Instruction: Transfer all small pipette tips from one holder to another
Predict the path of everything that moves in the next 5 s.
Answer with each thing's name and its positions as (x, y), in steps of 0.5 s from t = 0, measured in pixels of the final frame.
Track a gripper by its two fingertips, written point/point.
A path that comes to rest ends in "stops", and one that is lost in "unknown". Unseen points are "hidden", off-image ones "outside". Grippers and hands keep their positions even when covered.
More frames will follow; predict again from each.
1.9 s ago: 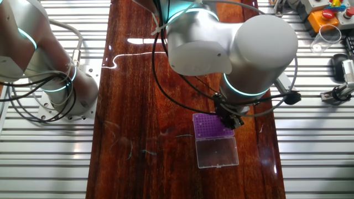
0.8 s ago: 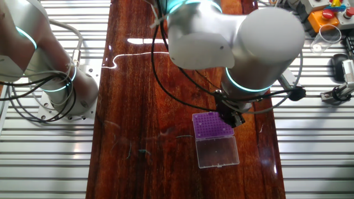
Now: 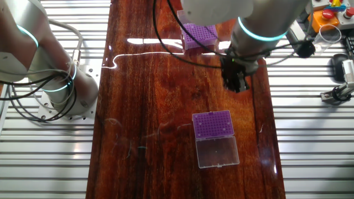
small clear pipette tip: (226, 89) (226, 88) (223, 80) (216, 64) (208, 47) (201, 28) (199, 26) (198, 27) stops
gripper: (226, 86)/(227, 87) (226, 85)/(226, 86) (221, 78)/(221, 78) (209, 51)/(209, 51) (206, 46)/(207, 47) (201, 25)/(201, 25) (199, 23)/(200, 24) (198, 26)/(198, 26) stops

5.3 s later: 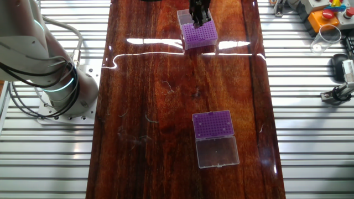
gripper: (196, 27)/(196, 27) (196, 27)/(196, 28) (196, 29)/(196, 29) (195, 28)/(196, 30) (197, 32)/(200, 37) (201, 50)/(201, 50) (201, 52)/(201, 52) (200, 52)/(200, 52) (208, 70)/(208, 70) (214, 81)/(214, 81) (214, 81)/(214, 81)

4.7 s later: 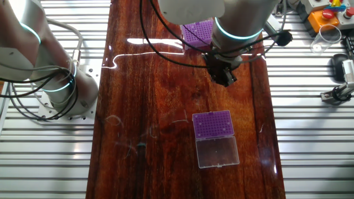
gripper: (214, 81)/(214, 81) (214, 81)/(214, 81) (219, 94)/(219, 94) (229, 113)/(229, 113) (231, 122)/(235, 126) (230, 122)/(234, 127) (227, 122)/(231, 127) (226, 122)/(230, 126) stops

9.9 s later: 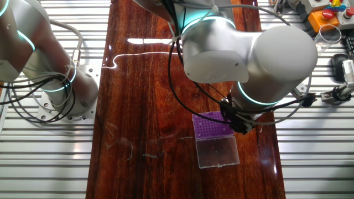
small clear pipette tip: (228, 123) (228, 123) (228, 123) (228, 123) (228, 123) (228, 122) (229, 116) (229, 108) (227, 87) (226, 81) (226, 80)
gripper: (227, 122)/(231, 127) (228, 123)/(230, 126) (228, 123)/(230, 126) (228, 123)/(230, 126) (228, 123)/(230, 126) (229, 123)/(229, 123) (229, 116)/(229, 117) (229, 109)/(230, 109) (227, 85)/(227, 86) (226, 79)/(226, 79) (226, 79)/(226, 79)

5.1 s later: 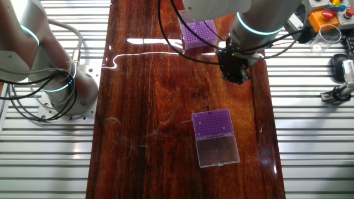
small clear pipette tip: (226, 80) (223, 65) (220, 49) (217, 38) (217, 41) (217, 37) (215, 32) (213, 28) (214, 30) stops
gripper: (226, 79)/(226, 79) (226, 77)/(226, 78) (221, 52)/(221, 53) (217, 36)/(217, 37) (218, 40)/(219, 41) (218, 40)/(219, 41) (215, 28)/(215, 29) (214, 26)/(214, 27) (214, 28)/(215, 29) (215, 29)/(216, 30) (216, 30)/(216, 31)

